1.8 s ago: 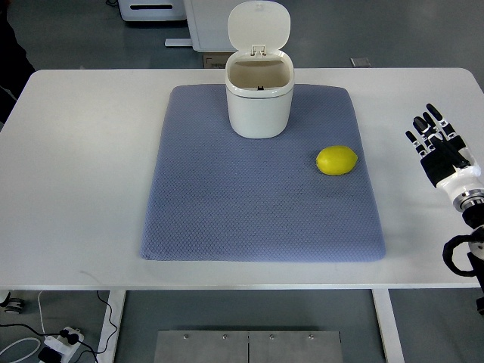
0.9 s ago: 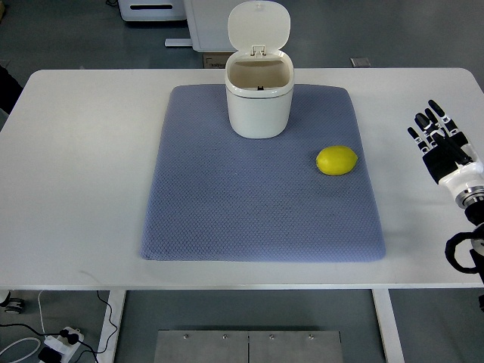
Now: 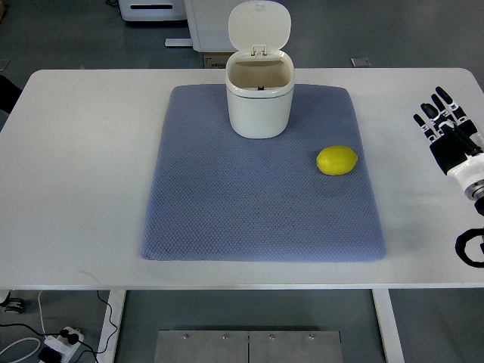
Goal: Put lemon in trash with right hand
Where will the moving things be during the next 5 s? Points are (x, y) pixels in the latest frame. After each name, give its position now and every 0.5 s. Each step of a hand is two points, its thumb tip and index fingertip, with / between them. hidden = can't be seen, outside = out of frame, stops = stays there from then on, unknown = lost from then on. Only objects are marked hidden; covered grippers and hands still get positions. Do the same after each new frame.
black and white robot hand: (423, 105)/(438, 88) (431, 98)/(445, 81) (413, 108)/(422, 92) (390, 125)/(397, 100) (367, 140)/(373, 107) (351, 147)/(353, 111) (353, 151)/(356, 116) (351, 153)/(354, 118) (340, 163)/(341, 127) (333, 171)/(332, 136) (334, 174)/(333, 140)

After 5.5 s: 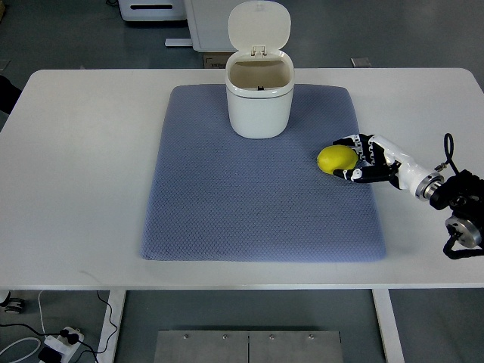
yellow lemon: (337, 160) (337, 154) (348, 115) (348, 75) (330, 47) (295, 36) (271, 40) (264, 56) hidden hidden hidden
black and white robot hand: (335, 172)/(334, 143) (334, 165)/(333, 139) (344, 125)/(344, 98) (343, 87)/(342, 58) (324, 59)/(322, 30) (289, 48)/(286, 18) (266, 53)/(262, 24) (259, 68)/(255, 40) (261, 76)/(255, 43) (269, 77)/(264, 40) (302, 65)/(302, 28)

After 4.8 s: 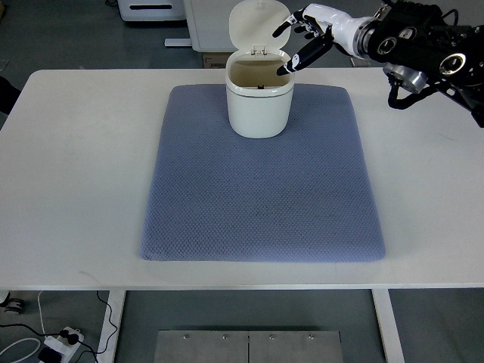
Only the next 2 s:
black and white robot hand: (278, 72)/(274, 36) (335, 55)/(340, 19) (373, 67)/(384, 40) (389, 88)/(402, 71) (398, 106)/(410, 95)

